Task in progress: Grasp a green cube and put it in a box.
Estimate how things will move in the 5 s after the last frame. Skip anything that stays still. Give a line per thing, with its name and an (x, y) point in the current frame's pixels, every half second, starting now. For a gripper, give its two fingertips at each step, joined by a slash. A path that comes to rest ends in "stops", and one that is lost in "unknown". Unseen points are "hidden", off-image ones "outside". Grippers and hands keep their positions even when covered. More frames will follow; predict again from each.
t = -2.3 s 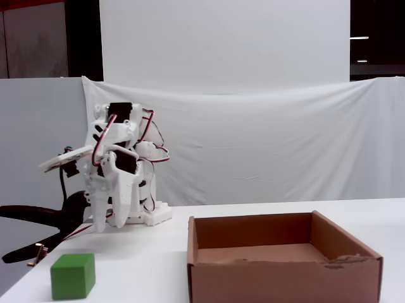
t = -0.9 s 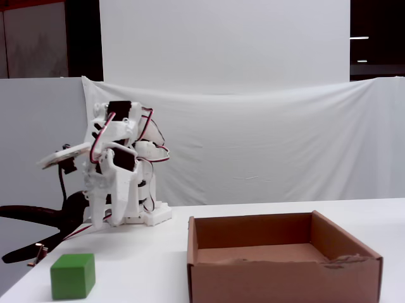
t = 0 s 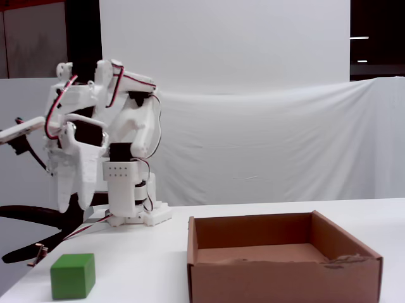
green cube: (73, 276) (73, 276) (73, 276) (73, 276) (73, 276) (73, 276) (73, 276) (72, 276) (72, 276) (76, 264) (119, 218)
white robot gripper: (63, 211)/(84, 209) (51, 234)/(89, 232) (56, 243)/(105, 240) (55, 246)/(108, 242) (51, 257)/(107, 253) (56, 267)/(114, 266) (56, 267)/(107, 270) (55, 268)/(101, 274) (54, 268)/(95, 276) (60, 256)/(98, 263) (101, 214)/(139, 217)

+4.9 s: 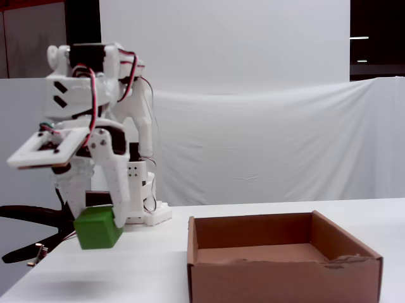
green cube: (98, 227) (202, 182) (228, 215) (225, 240) (226, 244) stops
white robot gripper: (81, 221)/(120, 227) (183, 186)/(219, 177) (209, 218)/(244, 205) (207, 242)/(241, 231) (208, 245)/(244, 236) (173, 198)/(222, 194) (110, 200)/(147, 196) (92, 226)/(116, 222) (91, 232)/(112, 228) stops

